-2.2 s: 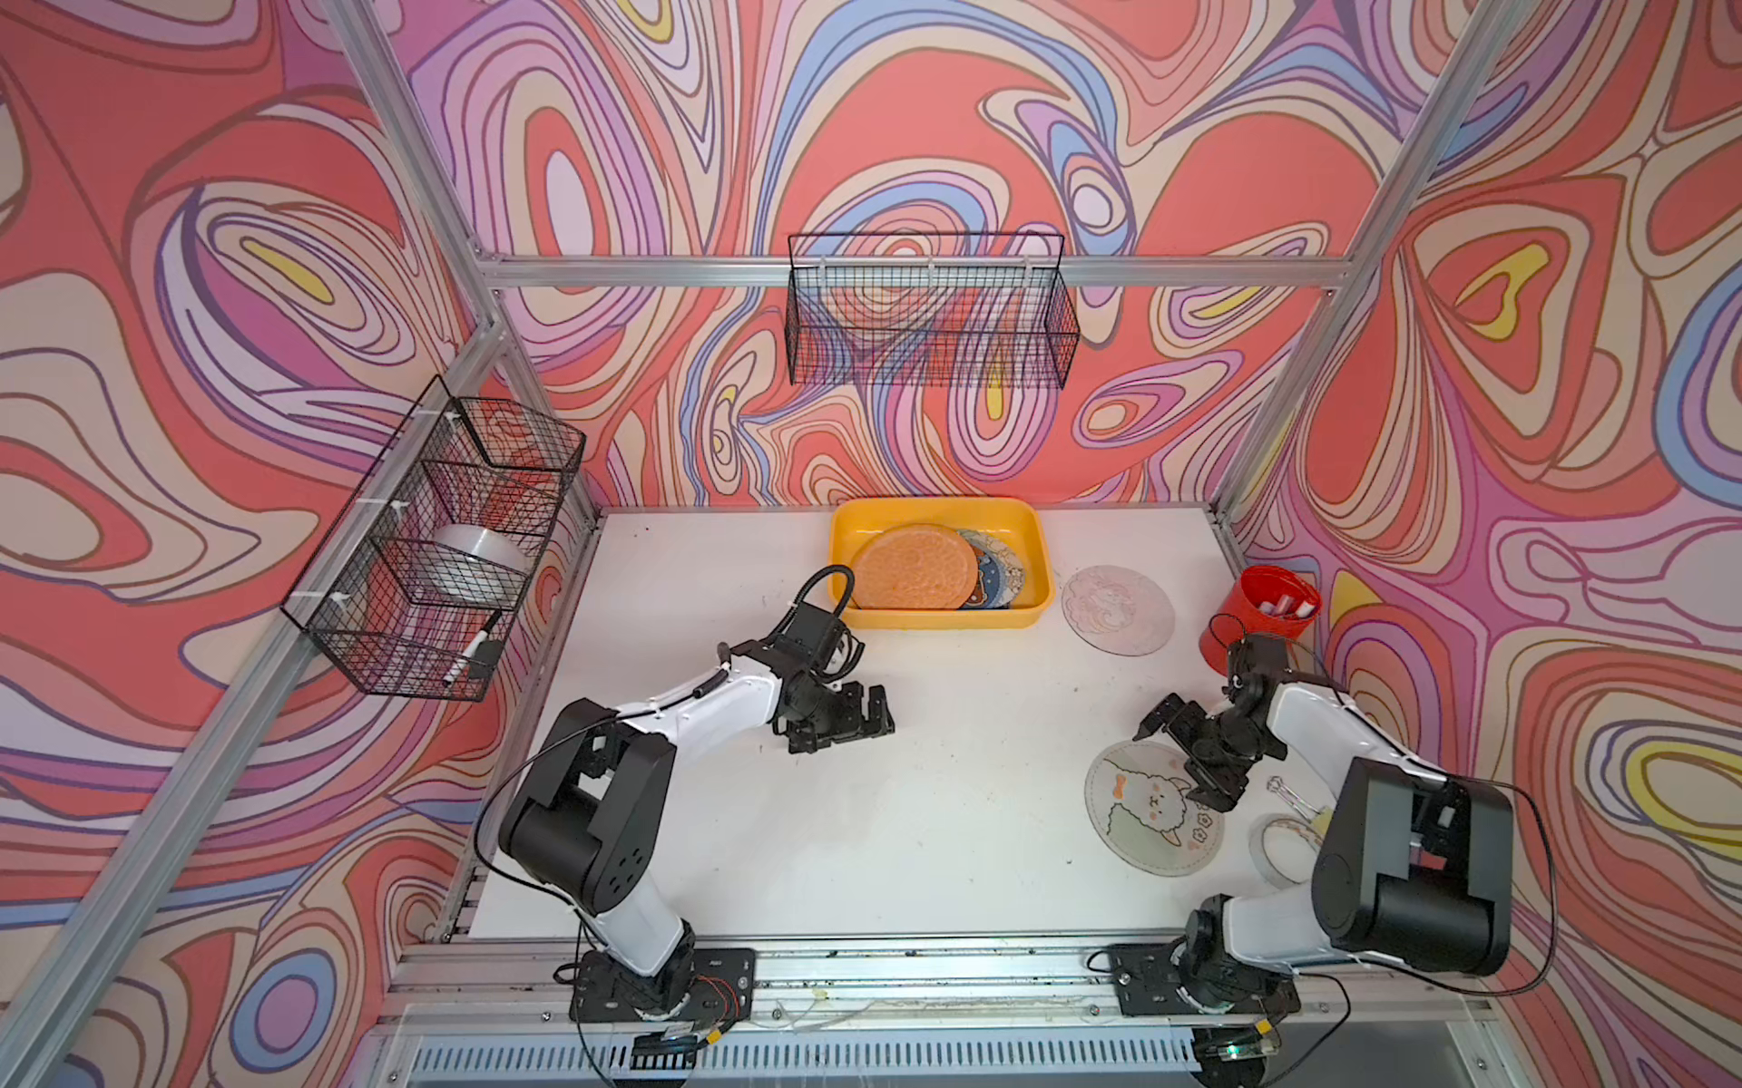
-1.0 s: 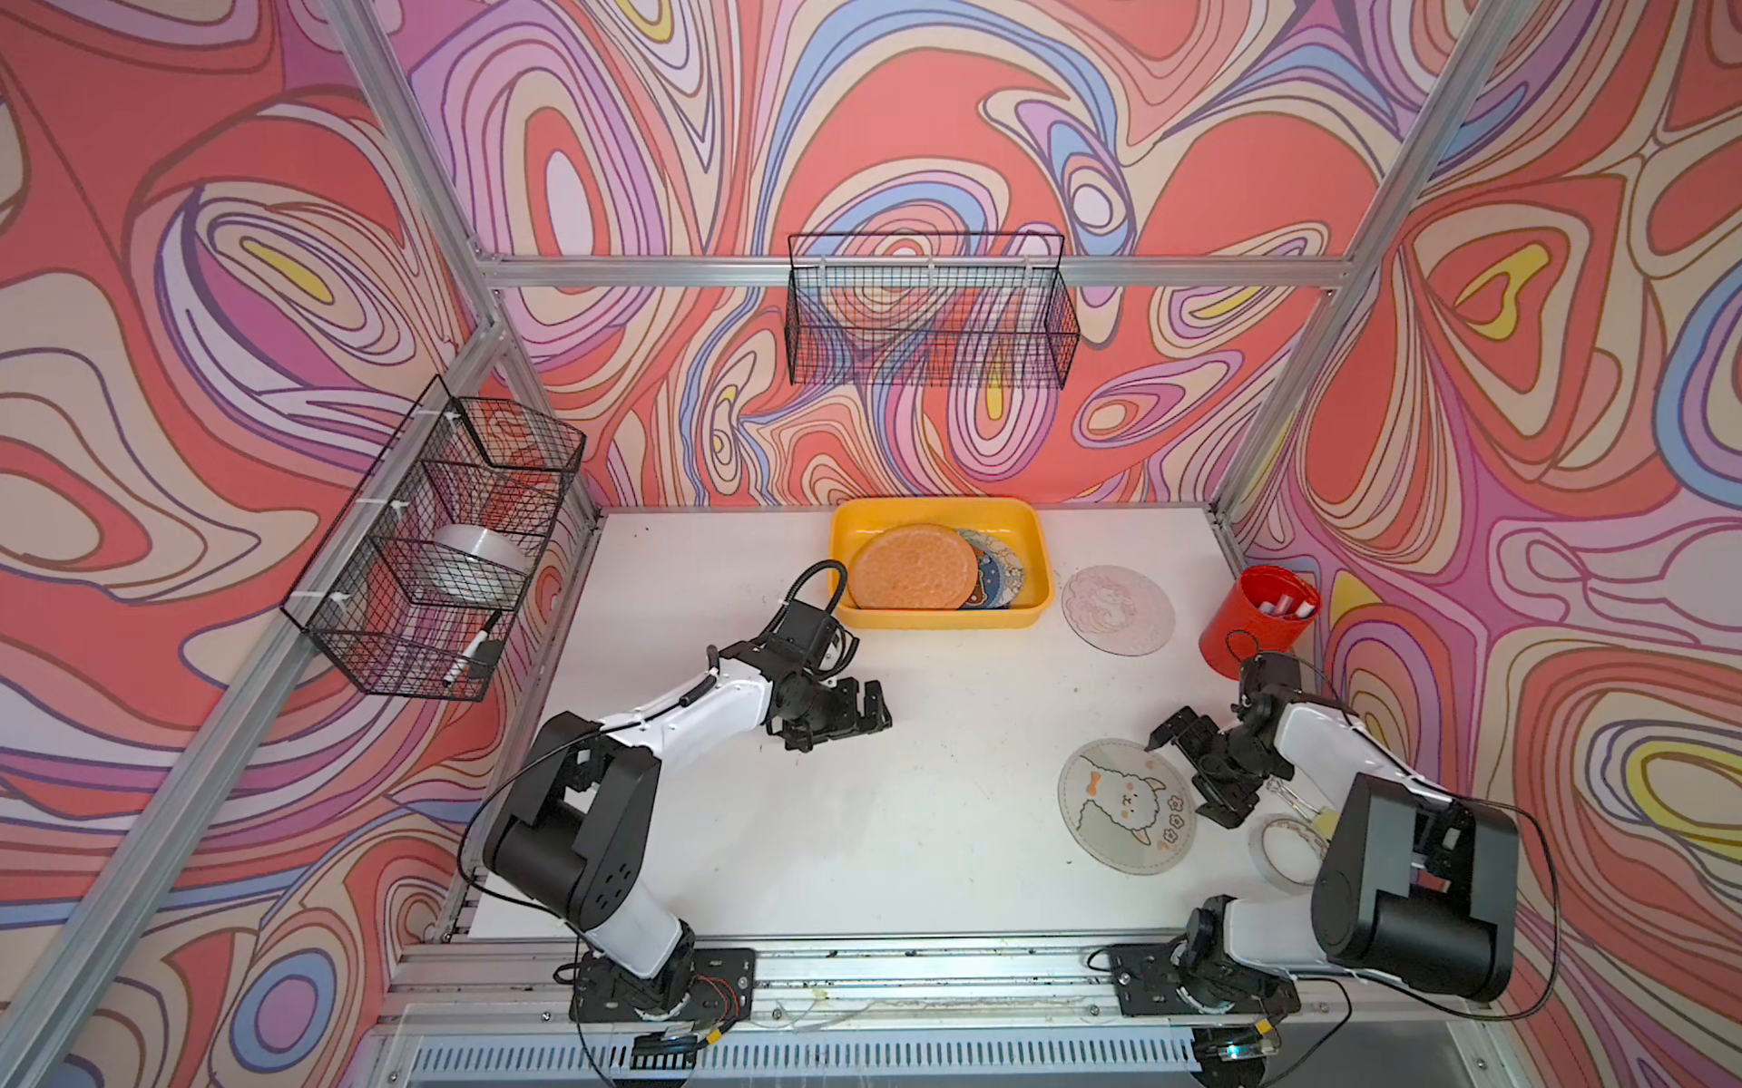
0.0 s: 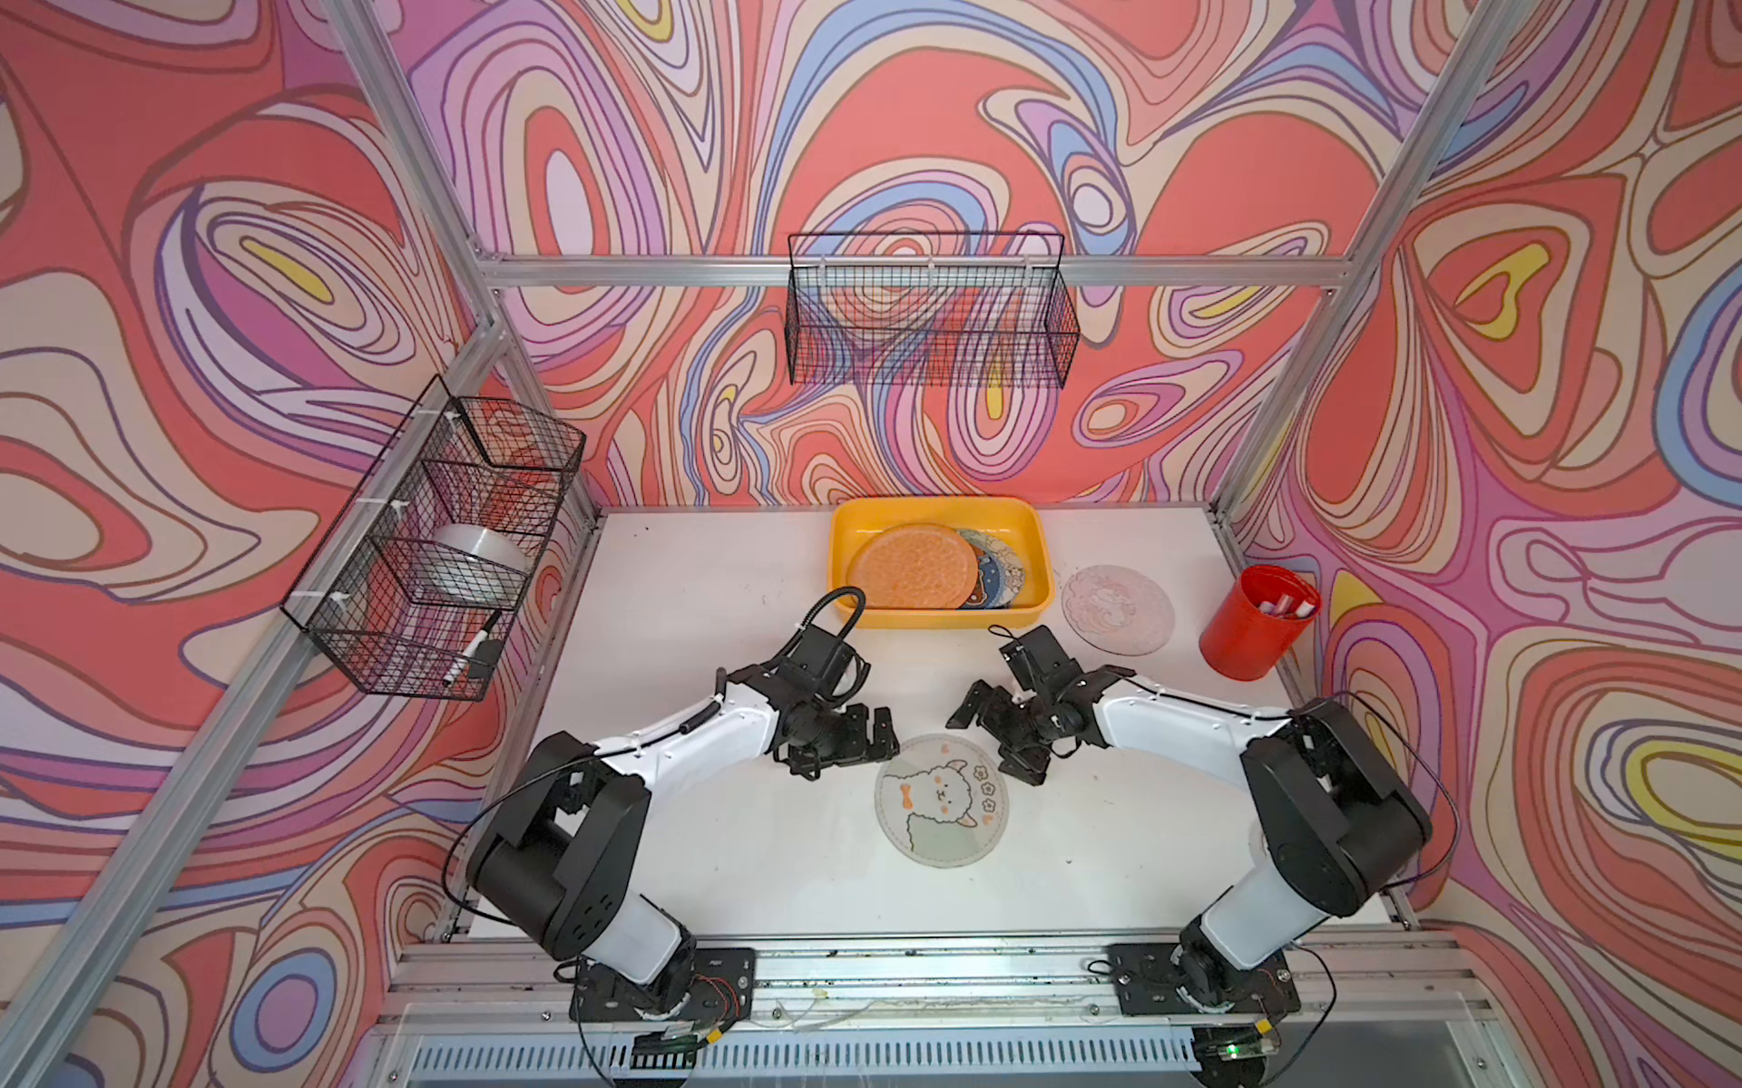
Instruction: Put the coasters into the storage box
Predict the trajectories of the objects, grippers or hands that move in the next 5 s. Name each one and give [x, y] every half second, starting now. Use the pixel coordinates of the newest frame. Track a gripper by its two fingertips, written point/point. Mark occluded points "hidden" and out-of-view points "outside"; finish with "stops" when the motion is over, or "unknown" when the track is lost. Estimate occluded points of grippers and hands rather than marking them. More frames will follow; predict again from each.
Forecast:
grey cat-print coaster: [942, 800] [925, 805] [925, 805] [925, 805] [921, 807] [925, 775] [915, 631] [898, 566] [913, 570] [927, 574] [928, 574]
robot's left gripper: [836, 762]/[897, 751] [835, 782]/[896, 774] [857, 784]/[905, 781] [863, 787]/[900, 786] [861, 787]/[902, 786] [834, 773]/[895, 767] [819, 769]/[884, 759] stops
robot's right gripper: [949, 726]/[998, 768] [944, 752]/[1003, 780] [956, 780]/[1012, 799] [940, 787]/[987, 801] [956, 796]/[963, 798] [948, 756]/[950, 757] [927, 614]/[929, 615] [909, 546]/[912, 547] [941, 558]/[942, 559] [953, 562]/[989, 578] [1016, 545]/[1057, 562]

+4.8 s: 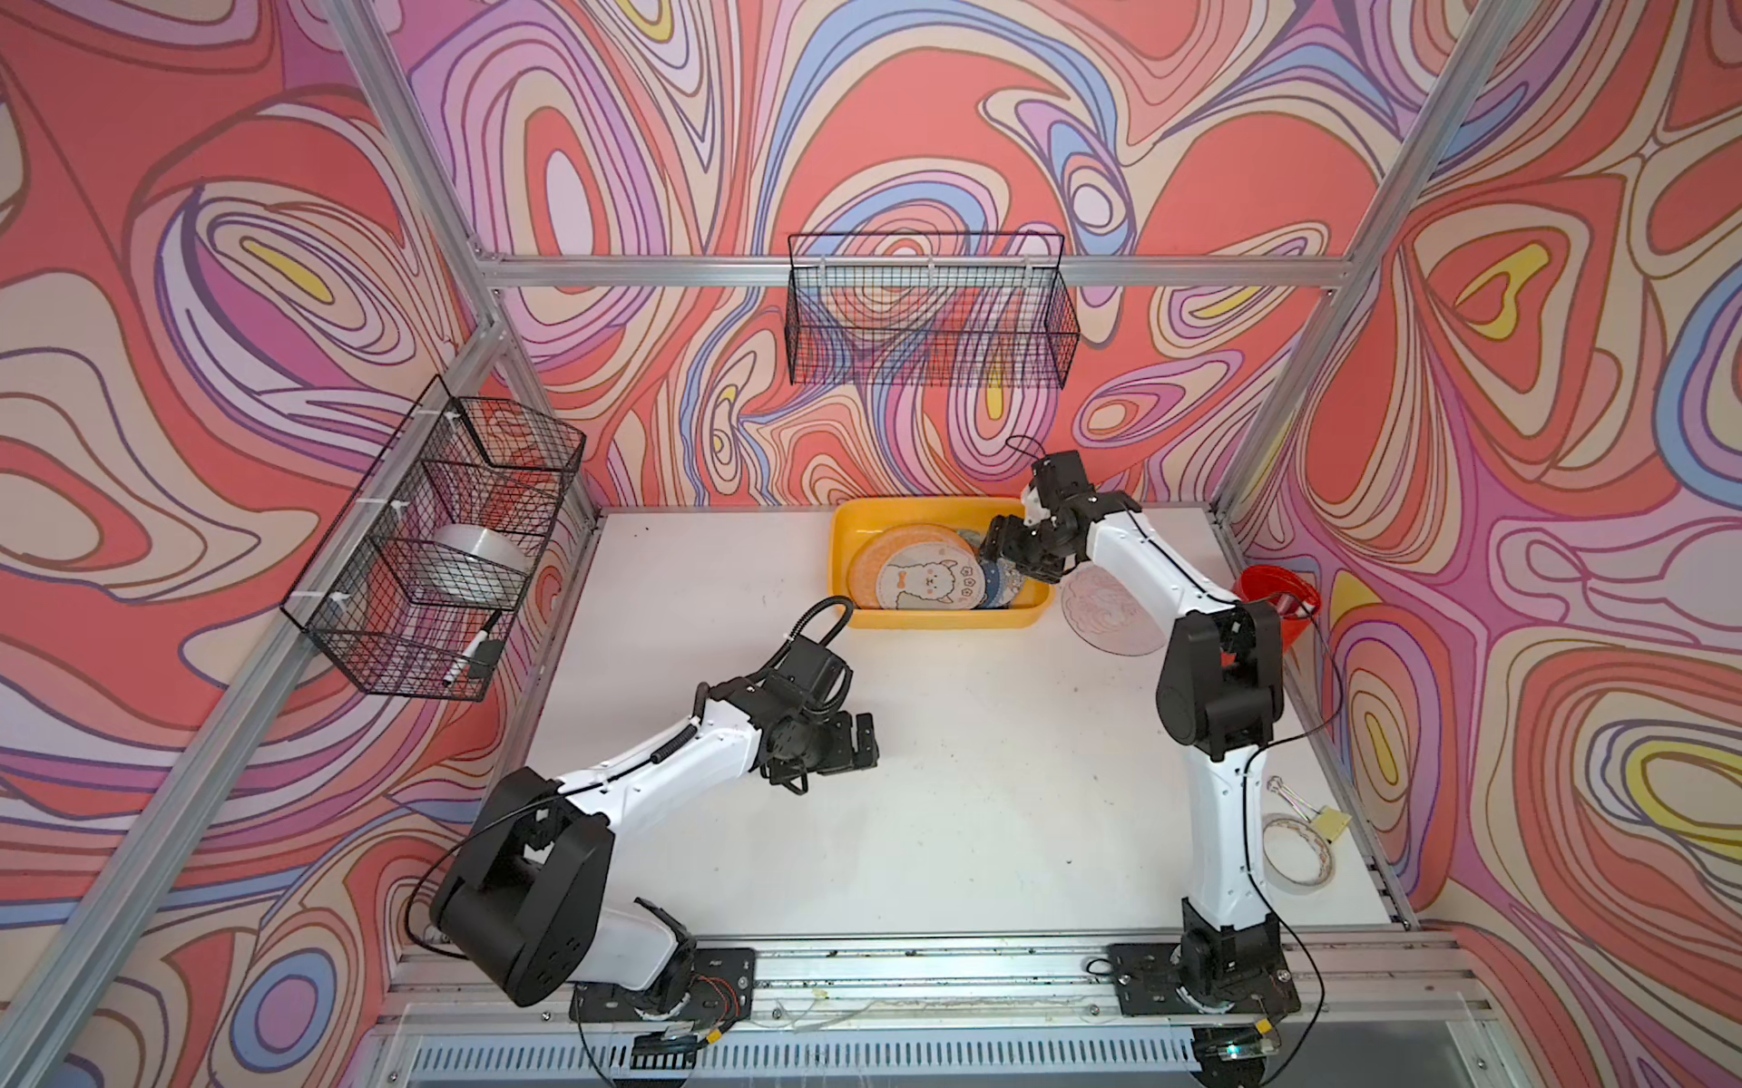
pale pink coaster: [1116, 609] [1116, 609] [1116, 609] [1116, 609] [1116, 609] [1118, 615] [1123, 663] [1100, 718] [1094, 731] [1083, 732] [1033, 726]
robot's left gripper: [811, 766]/[876, 754] [811, 766]/[876, 754] [811, 766]/[875, 754] [811, 769]/[876, 756] [812, 770]/[876, 758] [813, 770]/[877, 758] [819, 765]/[883, 753] [824, 762]/[887, 750] [826, 760]/[889, 749] [833, 757]/[896, 747] [851, 748]/[914, 741]
robot's right gripper: [981, 553]/[1021, 569] [1065, 537]/[1107, 556] [1096, 557]/[1137, 578] [1111, 558]/[1153, 579] [1121, 561]/[1165, 579] [1120, 568]/[1164, 585] [1116, 611]/[1161, 627] [1076, 660]/[1125, 675] [1089, 672]/[1151, 700] [1099, 696]/[1157, 729] [1040, 703]/[1093, 738]

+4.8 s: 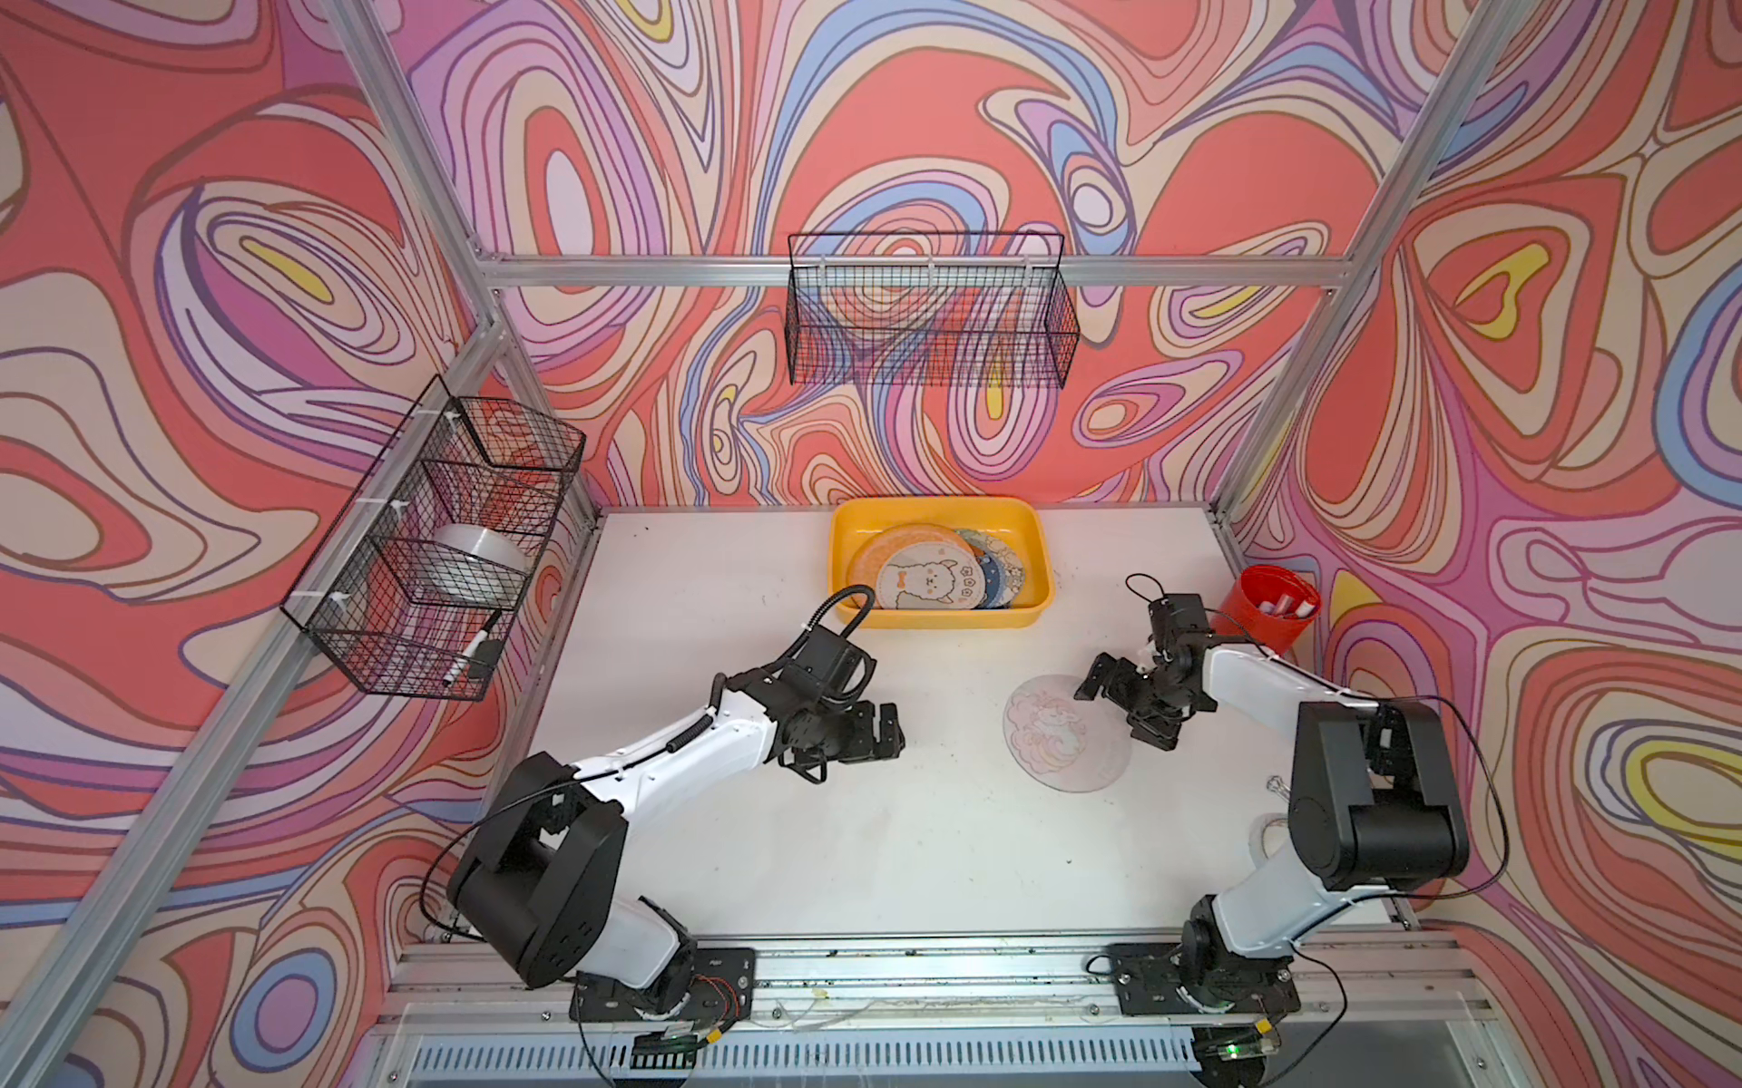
pale pink coaster: [1067, 732] [983, 718] [974, 718] [967, 717] [962, 716] [965, 697] [967, 635] [933, 557] [922, 567] [940, 574] [943, 574]
robot's left gripper: [839, 753]/[903, 745] [862, 733]/[925, 726] [891, 714]/[936, 710] [903, 717]/[939, 714] [907, 716]/[939, 714] [899, 720]/[947, 716] [867, 715]/[926, 708] [840, 726]/[903, 716] [824, 727]/[887, 716] [800, 719]/[865, 710] [735, 697]/[804, 688]
robot's right gripper: [1076, 697]/[1129, 734] [991, 705]/[1044, 733] [980, 701]/[1033, 719] [982, 698]/[1026, 714] [987, 702]/[1009, 710] [997, 710]/[999, 711] [976, 611]/[979, 611] [935, 532]/[936, 533] [956, 560]/[957, 561] [980, 575]/[1021, 589] [1011, 589]/[1066, 597]

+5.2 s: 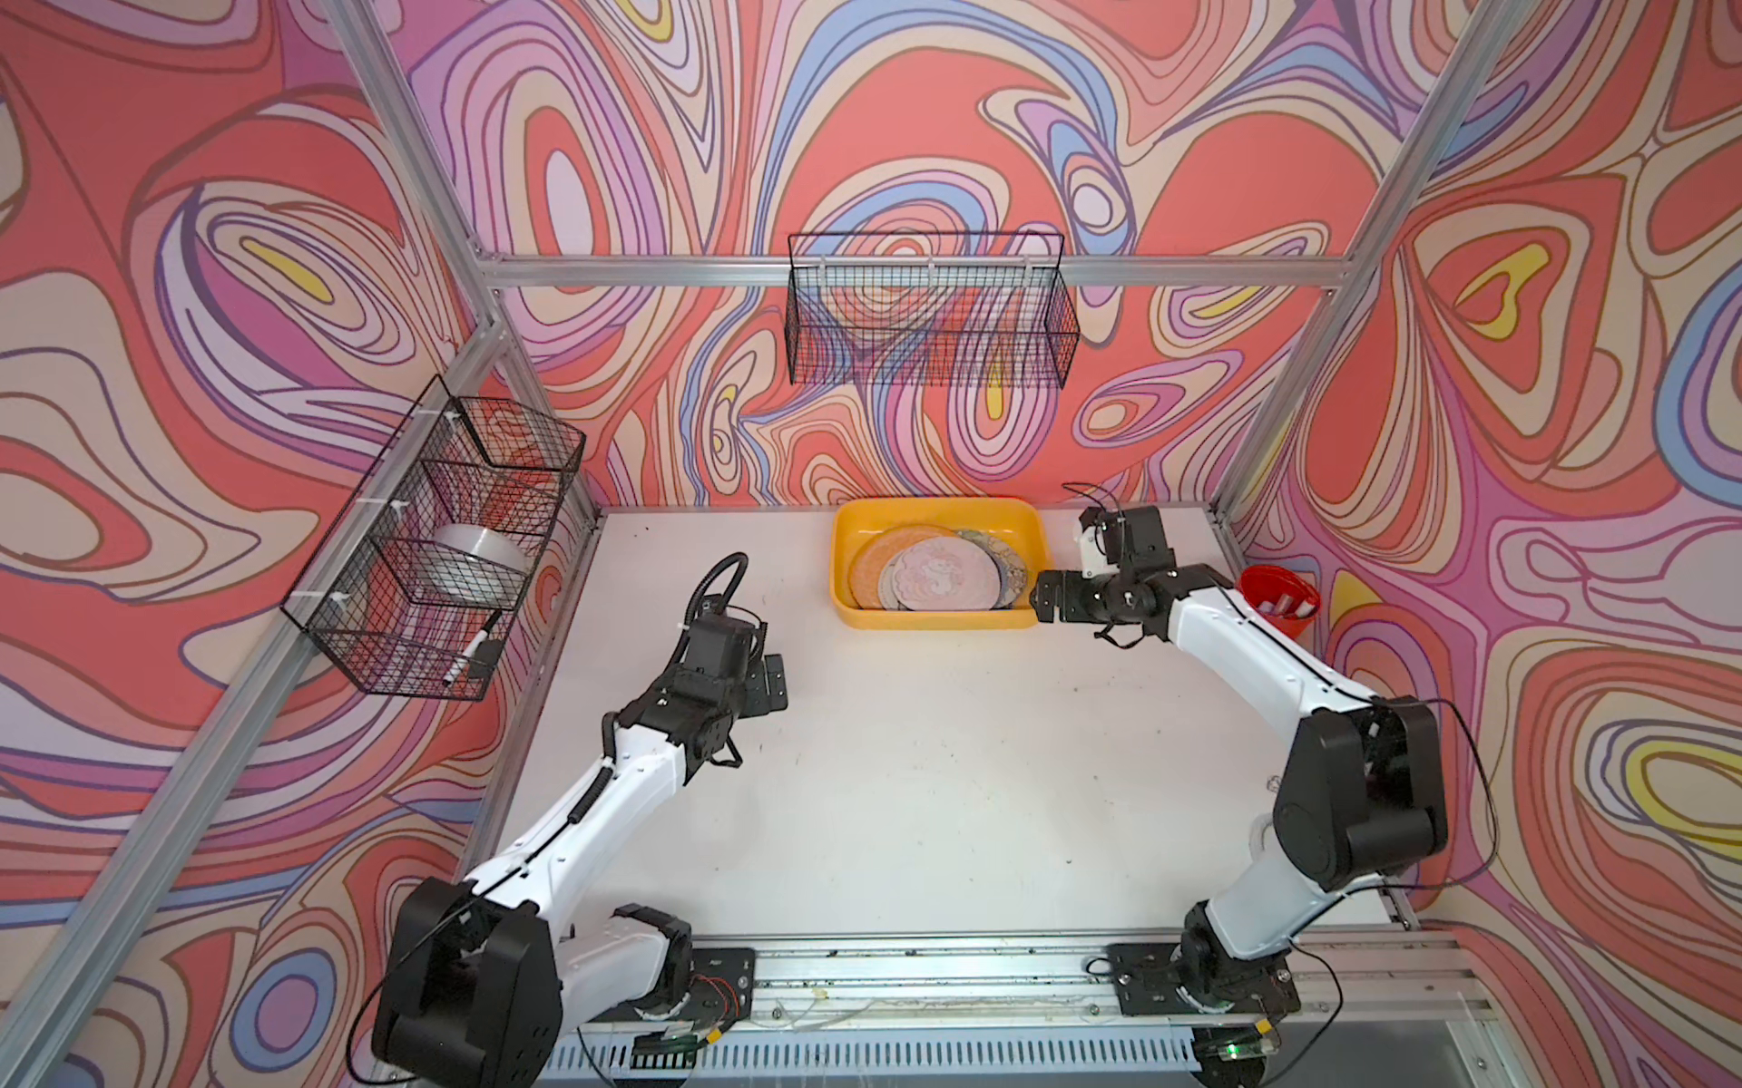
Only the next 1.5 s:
robot's left gripper: [703, 681]/[772, 672] [652, 670]/[722, 660] stops
robot's right gripper: [1033, 598]/[1093, 600] [1060, 626]/[1124, 621] [1075, 632]/[1138, 628] [1095, 625]/[1158, 627]

